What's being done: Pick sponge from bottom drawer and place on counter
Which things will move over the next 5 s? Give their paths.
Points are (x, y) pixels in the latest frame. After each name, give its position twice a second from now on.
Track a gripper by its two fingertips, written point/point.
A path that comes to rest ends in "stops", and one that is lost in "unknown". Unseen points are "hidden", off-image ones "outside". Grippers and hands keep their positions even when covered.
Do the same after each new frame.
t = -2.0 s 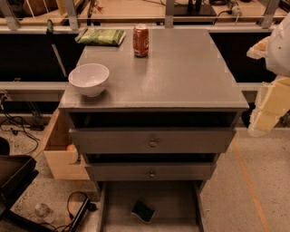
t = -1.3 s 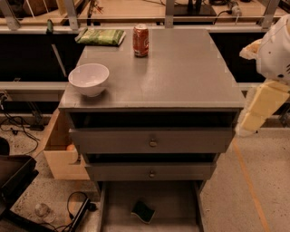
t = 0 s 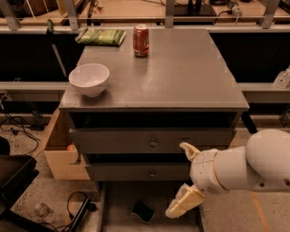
white robot gripper: (168, 215)/(181, 145) (162, 216)/(176, 150) (157, 217)/(172, 156) (164, 215)/(180, 163) (174, 222)/(190, 178) (168, 229)/(184, 186) (162, 230)/(179, 188) (150, 230)/(168, 192) (141, 228)/(159, 192) (134, 226)/(153, 193) (133, 225)/(150, 193)

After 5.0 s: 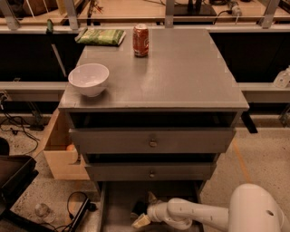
green and yellow sponge: (143, 212) (143, 212) (143, 212) (142, 213) (142, 213) (146, 213) (150, 214) (156, 222) (162, 230) (164, 230) (174, 222)
white robot gripper: (133, 225)/(150, 193) (133, 222)/(145, 197) (134, 219)/(141, 201) (133, 218)/(139, 202) (133, 218)/(139, 202) (136, 217)/(144, 202) (140, 217)/(149, 201) (145, 224)/(155, 209) (152, 230)/(161, 220) (153, 230)/(162, 218) (162, 222)/(174, 206)

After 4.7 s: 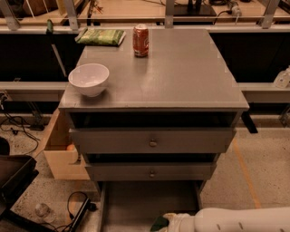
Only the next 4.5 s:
green and yellow sponge: (165, 230) (179, 218) (189, 200) (195, 180) (202, 160) (210, 122) (205, 96) (197, 81) (192, 75) (189, 71)
white robot gripper: (155, 230)/(164, 216) (166, 217)/(179, 201) (174, 199)/(189, 182) (181, 178)/(196, 161) (187, 157)/(204, 141) (194, 118)/(211, 104) (189, 94)/(204, 80) (182, 80)/(194, 68) (178, 75)/(189, 62) (175, 71)/(185, 58)

